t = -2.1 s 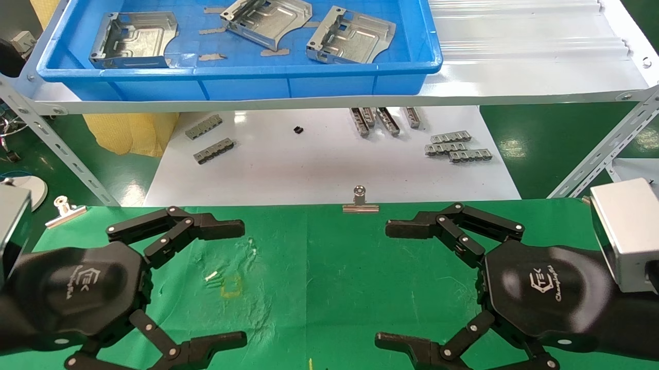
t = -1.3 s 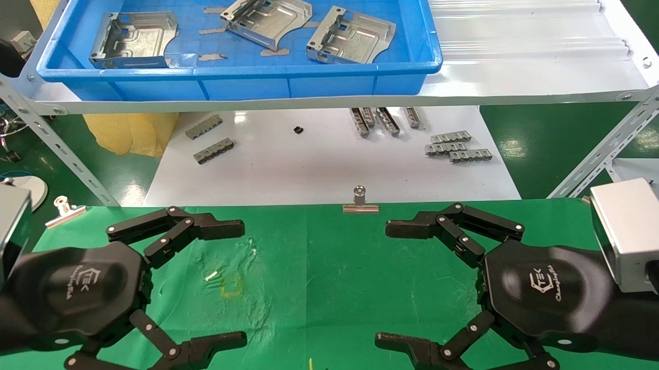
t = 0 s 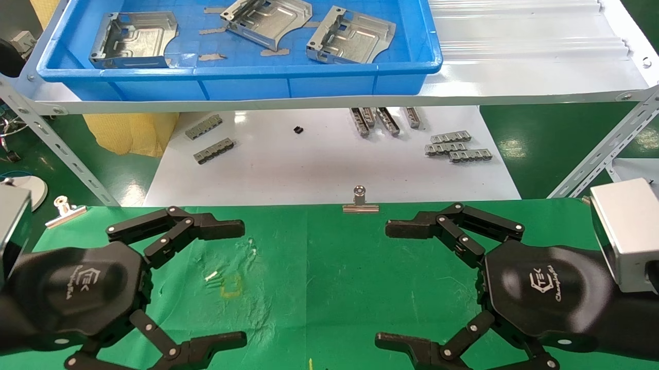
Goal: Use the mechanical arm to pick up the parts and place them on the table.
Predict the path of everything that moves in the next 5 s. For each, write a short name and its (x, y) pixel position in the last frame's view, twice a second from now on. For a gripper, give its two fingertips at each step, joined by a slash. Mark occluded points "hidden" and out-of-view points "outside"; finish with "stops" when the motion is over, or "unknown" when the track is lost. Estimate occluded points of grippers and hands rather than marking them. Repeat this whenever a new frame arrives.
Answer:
robot's left gripper: (242, 327)/(241, 237) (242, 328)/(241, 237) (242, 327)/(241, 237) (242, 328)/(241, 237) (242, 328)/(241, 237) (245, 289)/(240, 206) (254, 60)/(225, 14) (276, 8)/outside (274, 7)/outside (262, 5)/outside (256, 3)/outside
robot's right gripper: (417, 326)/(417, 239) (417, 326)/(417, 239) (417, 325)/(417, 239) (412, 317)/(412, 244) (403, 298)/(404, 257) (400, 282)/(400, 271) (399, 278)/(400, 274) (399, 278)/(400, 274) (400, 287)/(401, 266) (406, 307)/(407, 251) (415, 322)/(415, 241)

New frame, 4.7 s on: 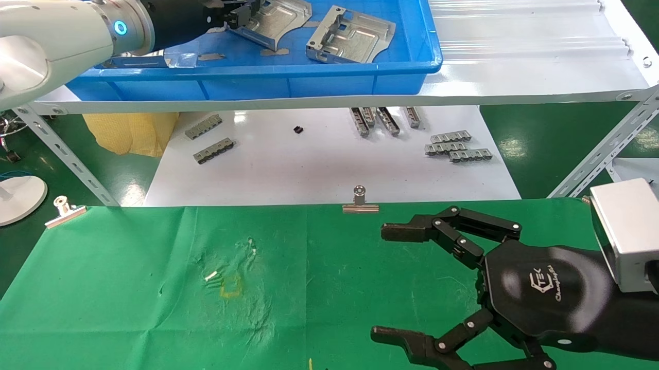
stamped metal bracket: (267, 18) (273, 14) (268, 5) (267, 30) (256, 135) (234, 237) (233, 263) (231, 289) (231, 299) stops
robot's left gripper: (259, 4)/outside outside outside outside (254, 98)/(252, 89) (242, 233)/(243, 226) (241, 263)/(242, 256) (242, 264)/(243, 254) (241, 247)/(238, 224) (241, 250)/(233, 213) (247, 250)/(237, 204)
robot's right gripper: (410, 315)/(411, 245) (417, 324)/(416, 239) stops

